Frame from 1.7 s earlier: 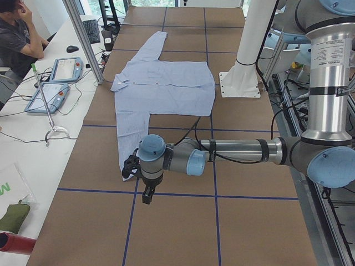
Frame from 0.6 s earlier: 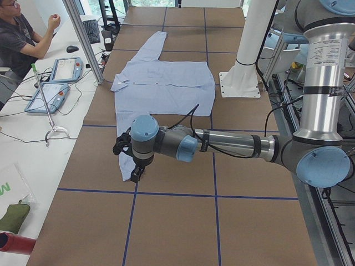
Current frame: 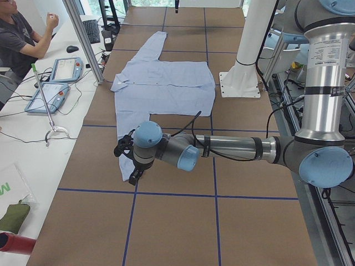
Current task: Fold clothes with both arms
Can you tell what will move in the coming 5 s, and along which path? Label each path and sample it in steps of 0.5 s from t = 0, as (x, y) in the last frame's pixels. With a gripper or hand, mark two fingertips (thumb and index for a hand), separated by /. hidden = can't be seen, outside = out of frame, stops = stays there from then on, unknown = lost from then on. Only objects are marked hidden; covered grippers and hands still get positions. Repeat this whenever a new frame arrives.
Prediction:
hand (person's right) on the left: (49, 15)/(54, 15) (58, 28)/(61, 27) (66, 40)/(69, 40) (70, 47)/(74, 46) stops
robot's left gripper: (135, 180)/(146, 163) (133, 177)/(145, 161) (133, 176)/(145, 160) (133, 176)/(145, 160) (133, 174)/(145, 158) (133, 172)/(146, 157) (134, 172)/(146, 156) (134, 172)/(146, 156) (133, 171)/(146, 155) stops
robot's right gripper: (175, 15)/(175, 12) (167, 26)/(168, 22) (167, 32)/(167, 29) (166, 33)/(166, 30) (165, 32)/(166, 29) (165, 32)/(166, 29) stops

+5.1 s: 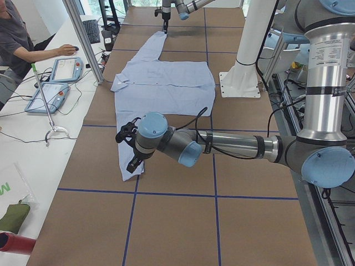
robot's right gripper: (166, 34)/(167, 32) (166, 32)/(166, 32) (163, 26)/(163, 26) (159, 19)/(159, 19) (149, 27)/(149, 27) (145, 42)/(145, 42) (140, 57)/(140, 57) (137, 65)/(137, 65) (140, 78)/(140, 78) (144, 86)/(144, 86) (145, 90)/(145, 88)

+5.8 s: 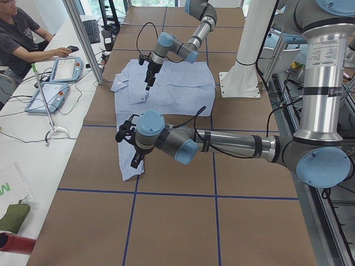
hand (person's right) on the left: (67, 50)/(72, 50) (70, 49)/(75, 49) (73, 48)/(77, 48) (72, 48)/(77, 47) (70, 45)/(75, 47) (68, 43)/(74, 47) (69, 44)/(75, 46) (71, 45)/(76, 46) (71, 46)/(76, 46) stops
robot's left gripper: (138, 161)/(147, 145) (133, 166)/(138, 150) (124, 174)/(128, 158) (132, 172)/(134, 160) (134, 174)/(136, 162) (134, 172)/(135, 161) (133, 172)/(135, 160) (132, 173)/(134, 162) (133, 175)/(134, 164) (133, 178)/(134, 167) (132, 178)/(133, 169)
robot's right gripper: (147, 86)/(147, 79) (151, 65)/(152, 58) (160, 44)/(162, 38) (162, 33)/(162, 27) (162, 32)/(162, 26) (163, 33)/(162, 26) stops

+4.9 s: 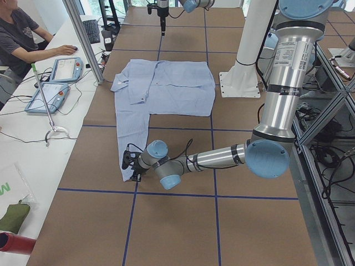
robot's left gripper: (132, 178)/(133, 169) (132, 177)/(133, 169) (132, 177)/(133, 170) (132, 176)/(133, 170) (132, 176)/(132, 171) (132, 175)/(132, 171) (132, 173)/(132, 173) (131, 170)/(131, 170) (127, 160)/(127, 160) (125, 143)/(125, 143) (124, 117)/(124, 117)

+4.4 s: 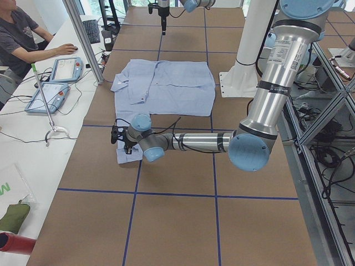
light blue striped shirt: (158, 96) (159, 94) (160, 92) (162, 91) (162, 90) stops
hand (person's right) on the left: (72, 47)/(77, 47) (72, 47)/(77, 47) (72, 47)/(77, 47) (72, 47)/(77, 47) (72, 47)/(77, 47) (73, 47)/(78, 47) (72, 47)/(77, 47) (71, 46)/(75, 47) (51, 47)/(54, 49) (30, 49)/(33, 52) (23, 56)/(27, 59)
robot's left gripper: (126, 149)/(126, 149) (124, 125)/(124, 125) (127, 96)/(127, 96) (135, 68)/(135, 68) (140, 54)/(140, 54) (142, 54)/(142, 54) (150, 58)/(150, 58) (153, 62)/(153, 62) (156, 64)/(156, 64) (160, 66)/(158, 62) (164, 76)/(160, 65)
robot's right gripper: (164, 35)/(164, 28) (165, 33)/(165, 27) (168, 30)/(168, 24) (168, 29)/(169, 23) (168, 28)/(169, 22) (168, 27)/(168, 21) (168, 27)/(169, 21) (168, 27)/(169, 21) (168, 28)/(169, 21) (171, 30)/(171, 24) (173, 35)/(174, 29)

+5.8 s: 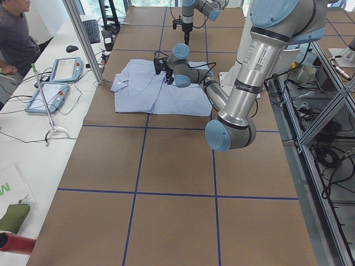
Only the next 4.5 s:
hand (person's right) on the left: (13, 68)/(17, 70) (16, 67)/(20, 70) (19, 67)/(22, 70) (22, 64)/(26, 67) (28, 58)/(32, 61) (36, 55)/(40, 56) stops
hand (person's left) on the right: outside outside outside (35, 38)/(39, 37) (37, 41)/(42, 38) (38, 50)/(42, 49) (38, 53)/(42, 53) stops
robot's right gripper: (190, 52)/(191, 46) (201, 58)/(201, 52) (203, 61)/(203, 55) (205, 64)/(205, 58) (205, 65)/(205, 60) stops

